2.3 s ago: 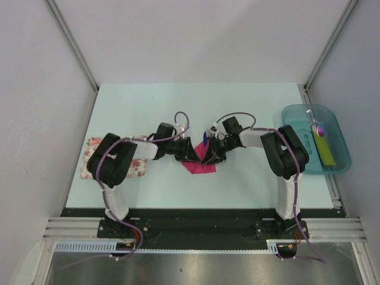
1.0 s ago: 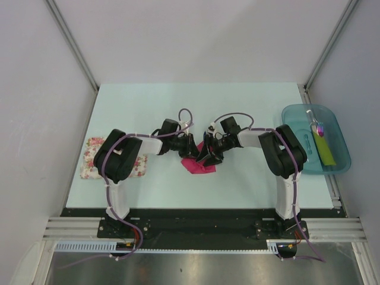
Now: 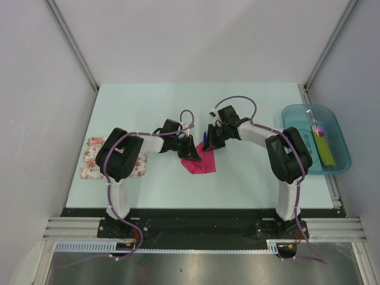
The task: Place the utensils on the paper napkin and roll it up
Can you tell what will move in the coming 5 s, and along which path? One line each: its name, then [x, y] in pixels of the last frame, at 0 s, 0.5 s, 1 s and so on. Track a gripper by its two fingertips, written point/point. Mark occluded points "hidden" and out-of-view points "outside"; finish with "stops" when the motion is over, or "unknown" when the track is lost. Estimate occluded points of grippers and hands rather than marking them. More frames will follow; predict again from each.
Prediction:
robot's left gripper: [201, 160]/[201, 160] [200, 159]/[201, 159] [206, 156]/[207, 156] [204, 166]/[204, 166] [204, 166]/[204, 166] [189, 160]/[194, 159] [183, 163]/[189, 162] [197, 157]/[203, 156] [195, 158]/[199, 157] [191, 164]/[195, 162] [202, 161]/[203, 161]

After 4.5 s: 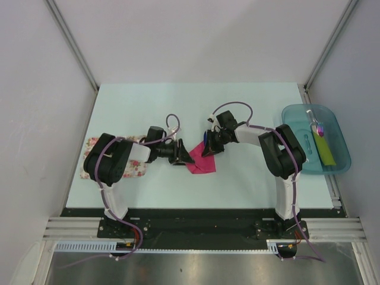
pink paper napkin: [202, 159] [206, 158] [208, 157] stops
robot's left gripper: [192, 164]/[195, 162] [203, 160]/[203, 160] [206, 164]/[206, 163] [206, 164]/[206, 164] [206, 164]/[206, 164] [212, 162]/[212, 162] [215, 162]/[215, 162] [215, 163]/[215, 163] [216, 163]/[216, 163] [216, 163]/[217, 164] [210, 159]/[213, 159]
robot's right gripper: [203, 156]/[203, 156] [203, 156]/[203, 156] [203, 156]/[203, 156] [205, 151]/[206, 152] [207, 155]/[208, 155] [207, 156]/[207, 156] [207, 156]/[207, 156] [211, 151]/[212, 151] [212, 143]/[219, 146] [213, 152]/[214, 152] [214, 154]/[214, 154]

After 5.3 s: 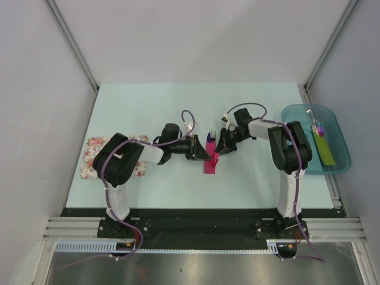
robot's left gripper: [210, 158]/[211, 158] [210, 160]/[210, 160] [205, 156]/[206, 154] [208, 161]/[209, 160] [213, 163]/[214, 163] [212, 166]/[213, 166] [213, 166]/[213, 166] [213, 165]/[216, 165] [213, 168]/[215, 167] [212, 172]/[213, 172] [212, 172]/[213, 172]
robot's right gripper: [214, 155]/[214, 155] [215, 155]/[215, 155] [215, 155]/[215, 155] [215, 155]/[215, 155] [214, 155]/[214, 155] [212, 150]/[218, 153] [212, 154]/[217, 156] [216, 157]/[216, 157] [216, 157]/[216, 157] [216, 156]/[216, 156] [216, 146]/[222, 148]

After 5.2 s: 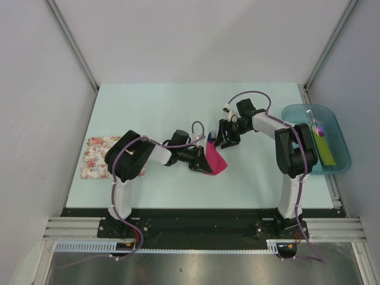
pink paper napkin: [214, 159] [214, 159] [214, 159] [213, 157] [210, 147] [206, 134] [197, 139] [194, 149] [195, 152] stops
metal fork: [211, 151] [211, 151] [211, 151] [210, 149] [207, 141] [201, 128] [189, 132] [186, 142] [186, 146] [186, 149] [186, 150]
dark blue knife: [208, 153] [208, 153] [208, 152] [208, 150] [208, 141] [202, 128] [191, 132] [187, 141] [187, 145] [188, 149] [188, 149]
robot's left gripper: [212, 172]/[213, 172] [213, 172]/[213, 172] [213, 172]/[213, 172] [201, 145]/[207, 144] [171, 123]/[183, 124] [159, 118]/[170, 129] [175, 134]/[178, 151] [188, 142]/[189, 157] [193, 144]/[193, 155] [193, 150]/[193, 150] [193, 151]/[193, 151]
robot's right gripper: [215, 146]/[221, 147] [213, 149]/[217, 150] [213, 150]/[213, 150] [212, 147]/[212, 147] [210, 138]/[210, 138] [203, 126]/[203, 126] [192, 129]/[192, 129] [189, 139]/[189, 139] [189, 143]/[189, 143] [189, 144]/[189, 144] [194, 155]/[198, 132]

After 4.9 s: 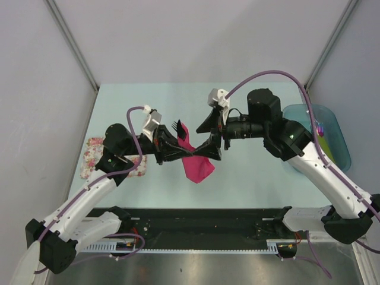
pink paper napkin: [195, 156] [194, 153] [192, 148] [192, 147] [192, 147] [189, 146] [187, 144] [186, 142] [186, 142] [186, 141] [186, 132]
metal fork: [186, 151] [186, 147] [184, 142] [184, 141] [184, 141] [182, 138] [179, 135] [179, 135] [181, 136] [181, 133] [180, 123]
dark blue knife: [188, 150] [188, 147] [185, 141] [186, 140] [186, 140] [184, 138] [181, 135] [181, 135] [183, 136] [183, 133] [181, 123]
robot's left gripper: [193, 151]/[193, 151] [193, 148]/[193, 148] [192, 145]/[192, 145] [190, 133]/[190, 147] [191, 132]/[190, 141] [190, 135]/[190, 135] [186, 130]/[186, 130] [186, 131]/[186, 131] [190, 136]/[190, 136] [190, 135]/[190, 135] [185, 116]/[185, 116]
robot's right gripper: [193, 152]/[196, 132] [190, 165]/[193, 142] [187, 153]/[188, 150] [187, 151]/[187, 151] [186, 150]/[186, 150] [185, 154]/[186, 147] [198, 154]/[199, 145] [200, 145]/[200, 145] [188, 151]/[188, 151] [187, 148]/[187, 148] [212, 110]/[219, 106]

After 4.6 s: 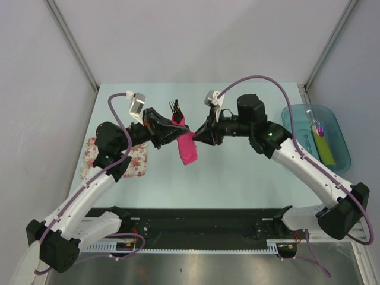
pink paper napkin: [186, 141] [186, 129] [186, 125] [185, 124] [186, 126] [187, 124] [187, 123] [187, 123] [184, 119] [184, 118] [180, 110]
metal fork: [182, 132] [179, 121] [179, 117] [181, 116] [183, 118] [184, 117] [185, 115] [185, 116] [181, 112] [182, 111] [176, 104]
dark blue knife: [183, 132] [181, 120] [180, 116] [183, 116] [184, 118] [186, 116] [188, 115] [187, 116] [184, 111] [184, 110] [179, 103]
robot's left gripper: [189, 128]/[189, 128] [183, 113]/[183, 113] [184, 110]/[184, 110] [187, 110]/[187, 110] [189, 113]/[189, 113] [187, 113]/[189, 120] [186, 121]/[190, 132] [190, 128]/[190, 128] [187, 122]/[187, 122] [187, 123]/[187, 123] [183, 114]/[183, 114]
robot's right gripper: [193, 137]/[194, 134] [211, 111]/[218, 106] [189, 136]/[197, 128] [185, 139]/[192, 130] [184, 140]/[187, 134] [185, 138]/[185, 138] [187, 136]/[187, 136] [186, 137]/[186, 137] [186, 144]/[190, 134] [187, 141]/[188, 137] [187, 150]/[191, 143]

